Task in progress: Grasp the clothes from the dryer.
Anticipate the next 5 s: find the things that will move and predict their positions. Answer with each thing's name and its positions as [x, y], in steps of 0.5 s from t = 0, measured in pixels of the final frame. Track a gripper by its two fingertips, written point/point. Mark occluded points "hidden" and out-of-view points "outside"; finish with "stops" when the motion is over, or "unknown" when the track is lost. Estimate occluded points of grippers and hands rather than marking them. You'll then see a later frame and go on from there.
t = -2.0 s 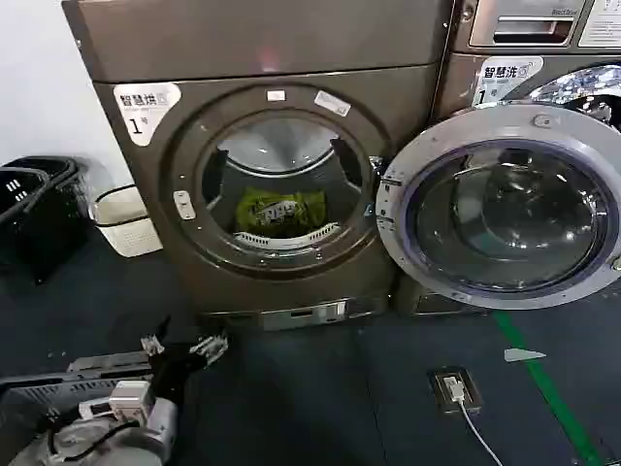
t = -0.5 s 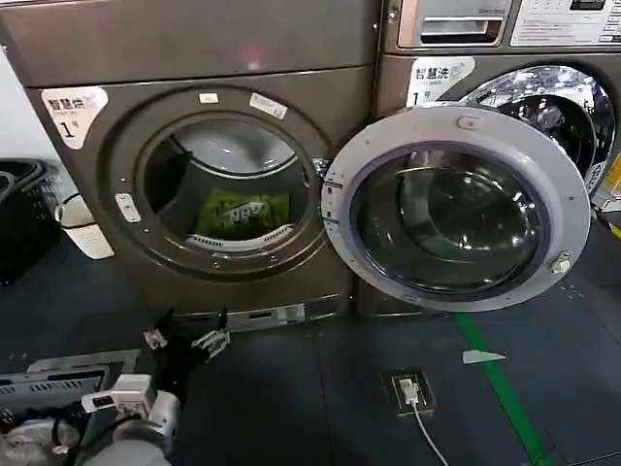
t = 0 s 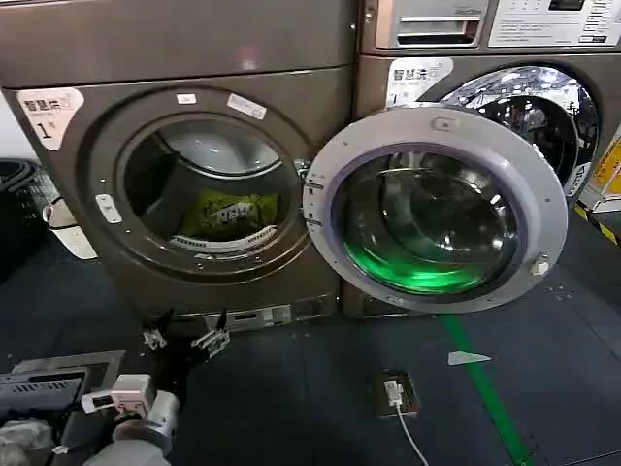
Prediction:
yellow-green garment: [231, 215] [224, 216] [225, 218] [225, 225] [222, 233] [221, 242] [217, 251] [219, 258] stops
robot's left gripper: [185, 302]/[226, 304] [185, 299]/[227, 301] [185, 298]/[227, 300] [185, 296]/[227, 298] [184, 296]/[226, 299] [184, 297]/[226, 299] [183, 296]/[225, 298] [185, 285]/[227, 288] [191, 255]/[230, 256] [200, 232]/[234, 232] [208, 211]/[238, 213]

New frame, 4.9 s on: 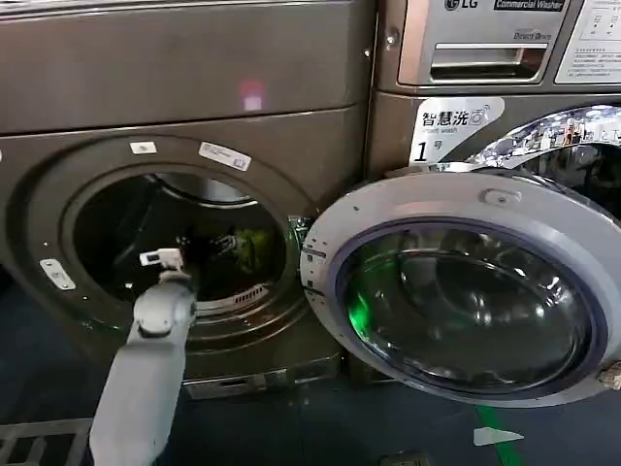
yellow-green garment: [217, 257] [217, 257] [217, 257] [217, 257] [217, 257] [217, 257] [220, 258] [223, 258] [226, 258] [234, 256] [244, 253]
robot's left gripper: [205, 216]/[236, 217] [226, 200]/[253, 205] [246, 207]/[268, 222] [251, 224]/[264, 245] [244, 239]/[251, 263] [242, 251]/[247, 275] [246, 258]/[250, 282] [247, 267]/[247, 267] [250, 264]/[250, 264] [257, 254]/[257, 254] [263, 225]/[263, 225]

